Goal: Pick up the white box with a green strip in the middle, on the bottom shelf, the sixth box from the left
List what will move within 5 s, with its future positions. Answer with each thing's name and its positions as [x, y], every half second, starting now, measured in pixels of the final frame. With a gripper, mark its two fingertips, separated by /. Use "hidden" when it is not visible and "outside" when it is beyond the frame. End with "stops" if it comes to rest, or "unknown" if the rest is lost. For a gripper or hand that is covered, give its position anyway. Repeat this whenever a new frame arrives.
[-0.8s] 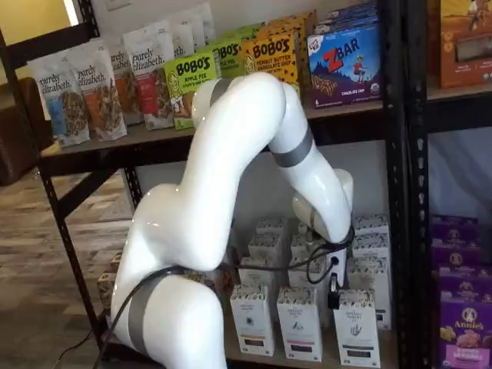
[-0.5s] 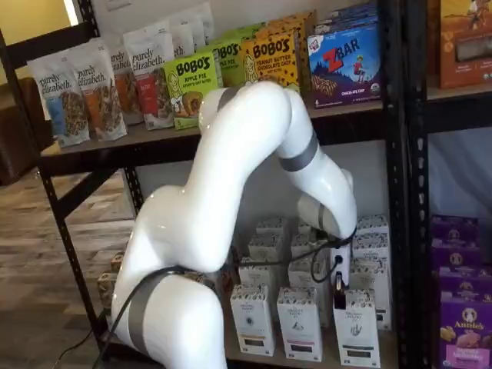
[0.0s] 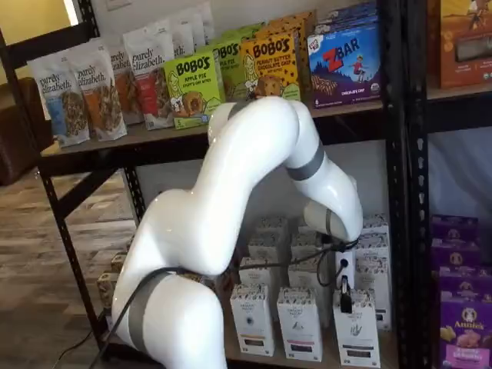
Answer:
white box with green strip: [357, 328] [357, 328] [357, 328] [357, 328] [357, 328] [356, 328] [352, 329] [341, 331] [324, 331] [307, 330] [299, 328]
gripper: [346, 309]/[347, 284] [352, 312]/[352, 288] [352, 317]/[353, 294] [351, 320]/[352, 297] [351, 319]/[351, 301] [350, 317]/[350, 304] [348, 318]/[348, 305] [334, 320]/[335, 306] [315, 320]/[316, 305] [298, 316]/[300, 301] [281, 314]/[284, 299]

